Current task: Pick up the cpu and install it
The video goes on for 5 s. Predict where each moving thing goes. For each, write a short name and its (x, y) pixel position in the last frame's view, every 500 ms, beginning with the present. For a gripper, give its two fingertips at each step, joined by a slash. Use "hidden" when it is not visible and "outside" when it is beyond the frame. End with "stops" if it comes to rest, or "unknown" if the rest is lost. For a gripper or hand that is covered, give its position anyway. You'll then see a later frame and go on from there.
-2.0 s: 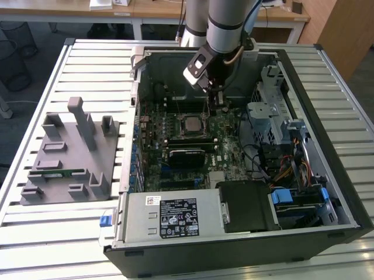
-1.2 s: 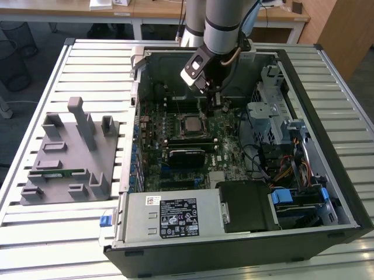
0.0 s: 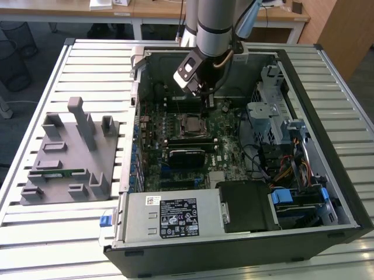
metal CPU socket lever: (203, 124) (201, 124) (200, 125) (198, 125) (197, 126) (196, 127) (196, 128) (195, 129) stops
robot gripper: (205, 117)/(203, 115) (201, 119)/(200, 116) (197, 120)/(196, 117) (194, 121)/(193, 118) (192, 121)/(192, 119) (191, 122)/(190, 120) (189, 123)/(189, 120) (188, 124)/(188, 121) stops

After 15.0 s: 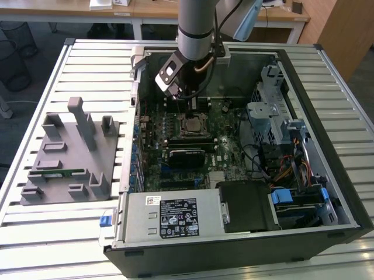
robot gripper: (190, 118)/(189, 116) (190, 118)/(190, 116) (191, 118)/(190, 116) (191, 118)/(190, 116) (191, 116)/(191, 114) (192, 112)/(191, 109) (192, 107)/(192, 105) (193, 103)/(192, 101) stops

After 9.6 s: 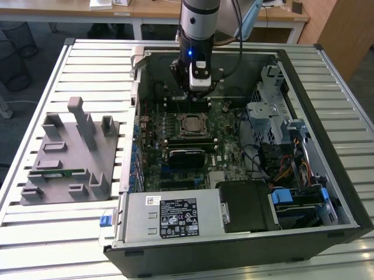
robot gripper: (193, 104)/(191, 104) (193, 105)/(191, 105) (193, 105)/(191, 105) (193, 105)/(191, 105) (193, 105)/(191, 105) (193, 105)/(191, 106) (192, 105)/(190, 106) (192, 105)/(189, 106) (191, 105)/(189, 106) (185, 105)/(183, 106) (180, 105)/(178, 106)

